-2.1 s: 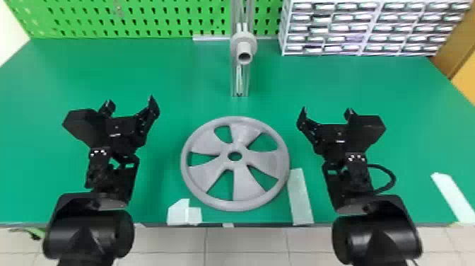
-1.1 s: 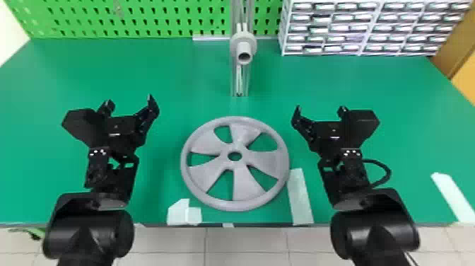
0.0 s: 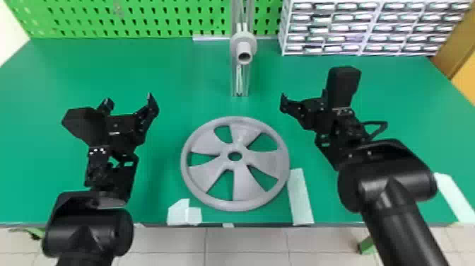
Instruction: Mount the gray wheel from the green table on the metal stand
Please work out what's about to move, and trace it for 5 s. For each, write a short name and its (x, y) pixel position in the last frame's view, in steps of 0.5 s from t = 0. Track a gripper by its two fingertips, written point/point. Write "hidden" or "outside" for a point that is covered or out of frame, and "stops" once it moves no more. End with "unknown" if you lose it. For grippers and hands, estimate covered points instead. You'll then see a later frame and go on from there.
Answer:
robot's right gripper: (285, 92)/(324, 88) (273, 94)/(309, 85) (264, 95)/(298, 83) (262, 101)/(294, 87) (264, 109)/(296, 95) (272, 119)/(304, 105) (276, 121)/(307, 108) (278, 122)/(308, 109) (274, 125)/(304, 112) (267, 133)/(296, 120) (266, 141)/(293, 128)

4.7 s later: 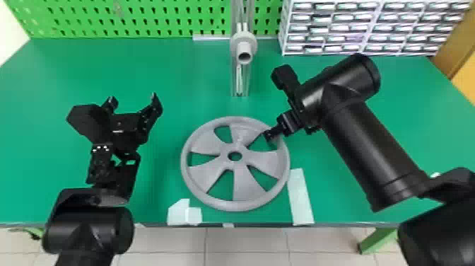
gray spoked wheel: (235, 162) (235, 162) (235, 162) (237, 162) (239, 161) (238, 154) (238, 147) (237, 145) (236, 146) (235, 143) (235, 139)
robot's left gripper: (115, 94)/(154, 91) (115, 94)/(154, 91) (115, 93)/(154, 90) (115, 93)/(154, 91) (115, 94)/(153, 92) (113, 93)/(152, 90) (110, 91)/(149, 89) (104, 91)/(145, 88) (101, 92)/(143, 89) (104, 96)/(147, 93) (109, 102)/(152, 99)
robot's right gripper: (267, 137)/(295, 123) (265, 144)/(293, 131) (268, 146)/(288, 136) (274, 143)/(280, 140) (274, 139)/(278, 137) (275, 132)/(278, 131) (276, 126)/(279, 125) (279, 127)/(283, 126) (281, 129)/(285, 128) (279, 124)/(283, 123) (282, 121)/(287, 120)

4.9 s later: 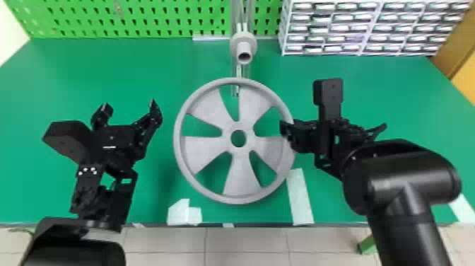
gray spoked wheel: (235, 140) (236, 135) (237, 122) (238, 111) (239, 101) (239, 92) (241, 87) (242, 79) (240, 75) (235, 73) (234, 71)
robot's left gripper: (109, 101)/(152, 98) (114, 103)/(158, 100) (116, 105)/(159, 102) (116, 106)/(160, 103) (117, 109)/(160, 105) (133, 114)/(174, 111) (145, 115)/(184, 113) (161, 114)/(197, 112) (164, 106)/(198, 104) (168, 106)/(201, 102) (172, 108)/(203, 102)
robot's right gripper: (282, 121)/(286, 120) (285, 116)/(290, 116) (289, 104)/(294, 103) (295, 94)/(300, 94) (300, 86)/(305, 86) (299, 84)/(304, 84) (303, 82)/(308, 82) (306, 76)/(312, 77) (304, 72)/(309, 73) (301, 70)/(307, 70) (300, 68)/(306, 68)

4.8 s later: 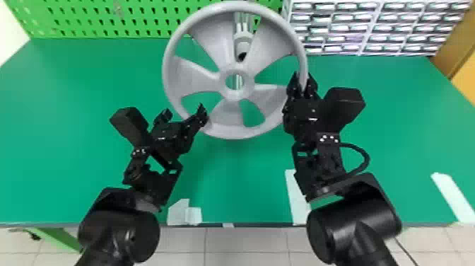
gray spoked wheel: (235, 71) (234, 69) (234, 68) (234, 68) (233, 68) (233, 67) (234, 66) (235, 65) (240, 62) (244, 58) (243, 54)
robot's left gripper: (171, 108)/(203, 103) (172, 107)/(201, 100) (167, 105)/(197, 97) (168, 105)/(197, 98) (171, 103)/(196, 97) (174, 100)/(194, 94) (179, 97)/(191, 94) (181, 88)/(191, 86) (189, 75)/(200, 73) (193, 65)/(204, 62) (192, 59)/(203, 57)
robot's right gripper: (301, 68)/(306, 69) (299, 67)/(305, 68) (300, 67)/(306, 68) (300, 68)/(306, 69) (298, 68)/(304, 69) (297, 68)/(302, 68) (297, 68)/(302, 69) (300, 67)/(305, 67) (307, 63)/(311, 64) (307, 59)/(312, 59) (304, 52)/(309, 53)

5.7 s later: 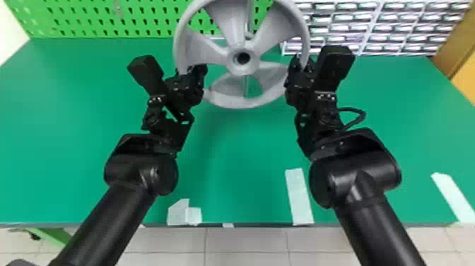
robot's left gripper: (193, 54)/(204, 52) (195, 54)/(205, 52) (195, 56)/(206, 54) (192, 56)/(203, 55) (190, 56)/(201, 55) (190, 58)/(200, 57) (187, 60)/(197, 59) (184, 57)/(195, 56) (182, 57)/(192, 56) stops

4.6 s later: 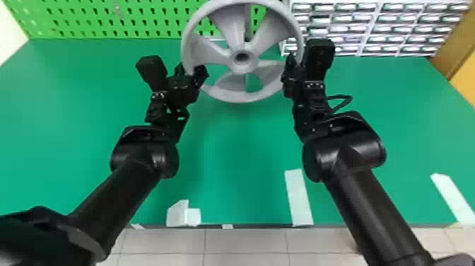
robot's left gripper: (180, 56)/(190, 54) (180, 57)/(190, 56) (181, 56)/(191, 55) (179, 51)/(189, 50) (179, 50)/(190, 49) (179, 50)/(189, 49) (176, 51)/(195, 49) (175, 56)/(199, 53) (173, 58)/(204, 55) (179, 59)/(212, 55) (182, 59)/(216, 56)
robot's right gripper: (306, 50)/(311, 50) (304, 53)/(308, 53) (305, 55)/(310, 55) (306, 53)/(312, 53) (306, 51)/(311, 51) (304, 51)/(309, 50) (303, 51)/(309, 51) (300, 52)/(314, 51) (296, 51)/(317, 51) (292, 52)/(322, 51) (285, 55)/(325, 54)

